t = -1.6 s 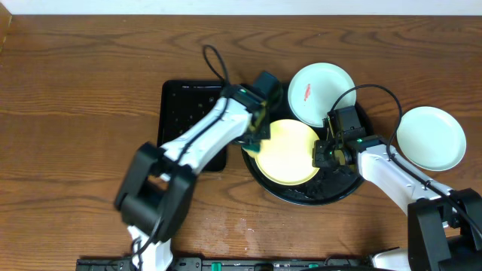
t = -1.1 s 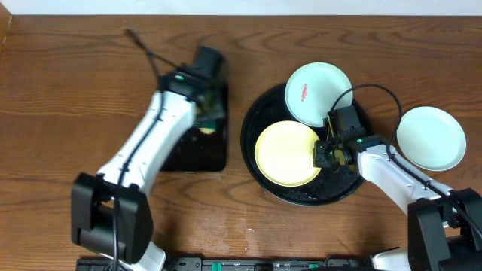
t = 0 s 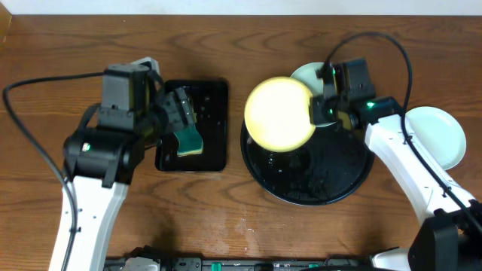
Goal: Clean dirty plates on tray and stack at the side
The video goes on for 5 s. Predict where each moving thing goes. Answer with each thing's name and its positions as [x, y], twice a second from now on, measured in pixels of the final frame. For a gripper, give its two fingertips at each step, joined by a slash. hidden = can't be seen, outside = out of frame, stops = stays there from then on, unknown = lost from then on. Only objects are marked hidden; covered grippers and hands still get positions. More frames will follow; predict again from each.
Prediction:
yellow plate: [280, 114] [242, 102] [203, 90] [189, 86] [191, 88] [193, 87] [202, 84] [220, 104] [267, 110] [361, 109] [435, 139]
robot's right gripper: [314, 105]/[314, 105] [240, 70]/[240, 70] [218, 66]/[218, 66] [217, 64]/[217, 64] [217, 65]/[217, 65] [219, 64]/[219, 64] [229, 59]/[229, 59] [233, 65]/[233, 65] [294, 99]/[294, 99] [422, 114]/[422, 114] [468, 163]/[468, 163]

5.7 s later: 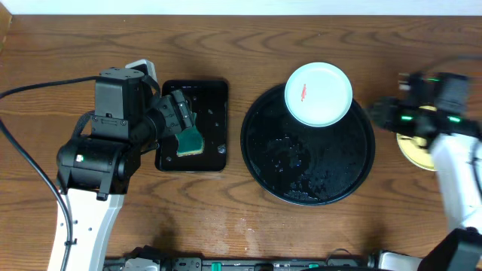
mint green plate: [319, 94] [319, 94] [317, 98] [307, 135] [304, 146] [303, 148] stops
robot's left gripper: [153, 111]/[187, 101] [153, 111]/[187, 101] [153, 111]/[187, 101] [153, 111]/[187, 101] [153, 111]/[187, 101] [153, 113]/[187, 102] [161, 134]/[190, 125] [180, 137]/[196, 132] [188, 139]/[190, 138] [171, 129]/[191, 124] [186, 134]/[188, 133]
robot's right gripper: [368, 108]/[383, 114] [345, 98]/[356, 99] [349, 102]/[349, 102] [343, 133]/[343, 133] [331, 145]/[344, 147] [332, 147]/[337, 147] [332, 146]/[332, 146] stops

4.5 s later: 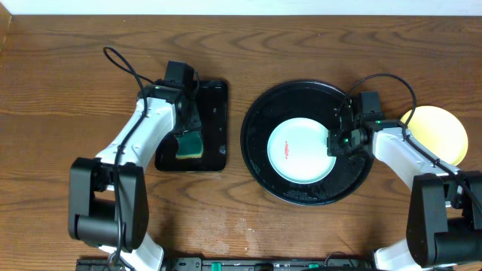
green and yellow sponge: [189, 138] [190, 138] [191, 139] [191, 140] [213, 132] [266, 131] [289, 147] [288, 142] [307, 146] [299, 148] [275, 142]
robot's left gripper: [171, 129]/[191, 124] [186, 134]/[188, 133] [176, 142]/[196, 137] [191, 144]/[193, 144] [201, 126]/[203, 126] [277, 135]/[279, 135] [288, 156]/[290, 156] [272, 146]/[274, 146] [308, 150]/[309, 150] [306, 163]/[307, 163] [263, 146]/[265, 146]

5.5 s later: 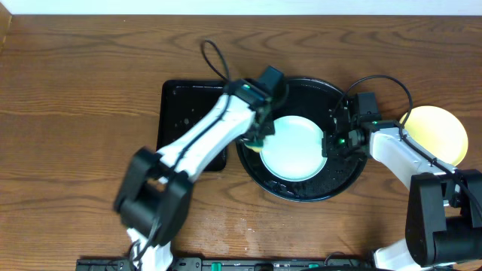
green and yellow sponge: [258, 133] [214, 127] [192, 136] stops
mint green plate: [294, 148] [294, 148] [294, 149] [290, 129] [259, 100] [205, 91] [195, 90] [192, 90] [192, 90] [193, 89] [195, 84]
robot's left gripper: [251, 133]/[253, 133] [197, 122]/[199, 122] [185, 137]/[201, 133] [164, 130]/[195, 121] [157, 131]/[191, 121] stops
robot's right gripper: [326, 148]/[326, 148] [326, 148]/[326, 148] [326, 145]/[326, 145] [328, 133]/[328, 133] [291, 80]/[291, 80] [232, 73]/[232, 73] [225, 71]/[225, 71] [221, 72]/[221, 72] [221, 71]/[221, 71] [221, 71]/[221, 71] [226, 64]/[226, 64]

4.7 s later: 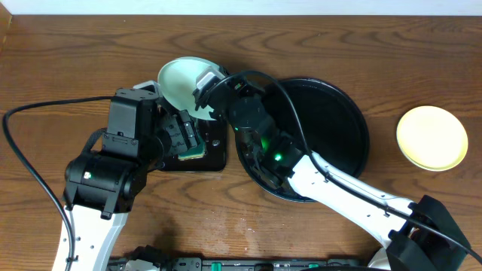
mint green plate: [194, 88] [197, 81] [256, 87] [315, 94] [374, 111] [406, 125] [433, 137] stops
robot's right gripper: [223, 68]/[223, 68] [225, 64]/[225, 64] [246, 89]/[246, 89] [331, 94]/[331, 94] [440, 132]/[440, 132] [459, 156]/[467, 168] [439, 106]/[454, 120] [362, 138]/[380, 144] [313, 147]/[345, 146] [312, 156]/[343, 154] [344, 152]/[389, 137]

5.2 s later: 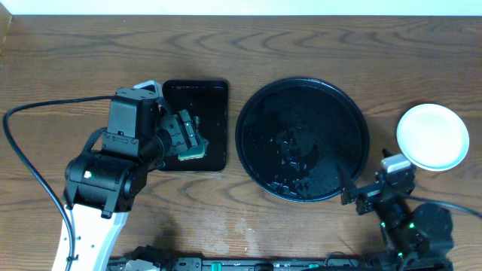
robot's left gripper: [157, 131]/[191, 121] [157, 131]/[191, 121] [157, 131]/[191, 121] [149, 130]/[184, 120] [119, 138]/[153, 128] [121, 155]/[151, 146] [129, 158]/[159, 150] stops

